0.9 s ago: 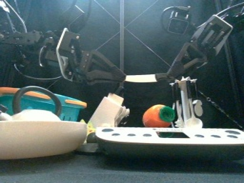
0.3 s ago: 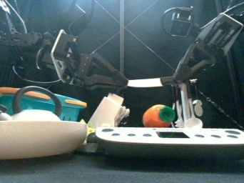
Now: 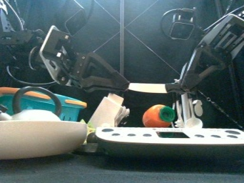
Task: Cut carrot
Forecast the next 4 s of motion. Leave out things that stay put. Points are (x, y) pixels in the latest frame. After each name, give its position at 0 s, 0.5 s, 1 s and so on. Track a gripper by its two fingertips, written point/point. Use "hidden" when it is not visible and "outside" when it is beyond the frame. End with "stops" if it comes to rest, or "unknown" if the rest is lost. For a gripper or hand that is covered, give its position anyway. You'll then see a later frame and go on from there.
toy knife with black handle: (159, 88) (160, 99) (159, 102) (159, 105) (158, 108) (159, 113) (159, 122) (160, 118) (161, 114)
orange toy carrot: (158, 116) (158, 116) (158, 116) (158, 116) (158, 117) (160, 117) (152, 114) (231, 146) hidden
left gripper: (129, 86)/(128, 84) (128, 99)/(128, 96) (128, 101)/(127, 99) (127, 105)/(127, 103) (127, 110)/(126, 107) (127, 114)/(127, 112) (126, 123)/(126, 121) (127, 120)/(126, 117) (127, 114)/(127, 112)
right gripper: (185, 89)/(181, 87) (187, 100)/(183, 97) (187, 103)/(183, 100) (185, 106)/(181, 104) (184, 109)/(180, 107) (186, 114)/(182, 112) (185, 123)/(181, 120) (187, 120)/(183, 117) (188, 116)/(183, 113)

